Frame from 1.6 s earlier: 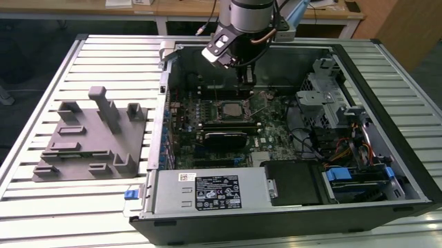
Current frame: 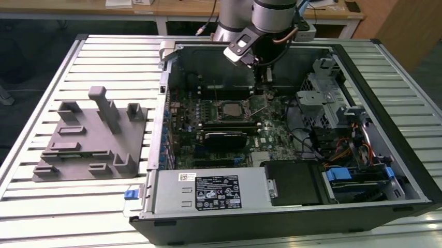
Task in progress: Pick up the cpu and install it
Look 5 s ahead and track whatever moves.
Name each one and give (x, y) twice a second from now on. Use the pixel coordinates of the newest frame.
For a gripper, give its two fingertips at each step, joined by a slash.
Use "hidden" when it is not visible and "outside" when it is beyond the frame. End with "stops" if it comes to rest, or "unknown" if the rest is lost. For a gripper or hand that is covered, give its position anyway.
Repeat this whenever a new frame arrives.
gripper: (257, 100)/(257, 100) (263, 99)/(263, 99) (267, 99)/(267, 99) (271, 99)/(271, 99) (272, 99)/(272, 99) (273, 100)/(273, 100) (273, 102)/(273, 102) (272, 103)/(272, 103) stops

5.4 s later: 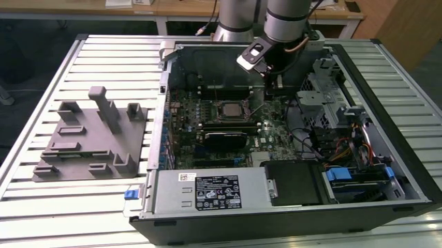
metal CPU socket retention frame: (255, 103) (253, 102) (251, 101) (248, 101) (247, 101) (245, 101) (244, 101) (243, 101) (238, 105) (233, 108) (233, 108)
gripper: (266, 104)/(266, 104) (262, 104)/(262, 104) (257, 105)/(257, 104) (254, 105)/(254, 105) (251, 105)/(251, 105) (249, 105)/(249, 105) (247, 105)/(247, 105) (246, 106)/(246, 106) (242, 108)/(242, 107) (238, 109)/(238, 108) (236, 110)/(236, 110)

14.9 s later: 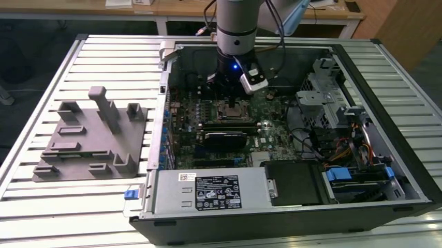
gripper: (232, 111)/(232, 111) (230, 111)/(230, 111) (227, 112)/(227, 112) (225, 113)/(225, 113) (224, 113)/(224, 113) stops

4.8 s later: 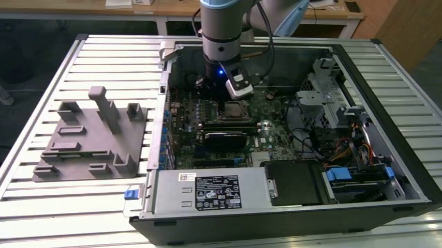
gripper: (222, 115)/(221, 115) (222, 113)/(221, 113) (222, 111)/(221, 111) (222, 109)/(222, 109) (222, 109)/(222, 109) (225, 109)/(224, 109) (229, 108)/(229, 108) (232, 108)/(232, 108) (233, 107)/(232, 107) (233, 103)/(233, 103) (233, 101)/(233, 101)

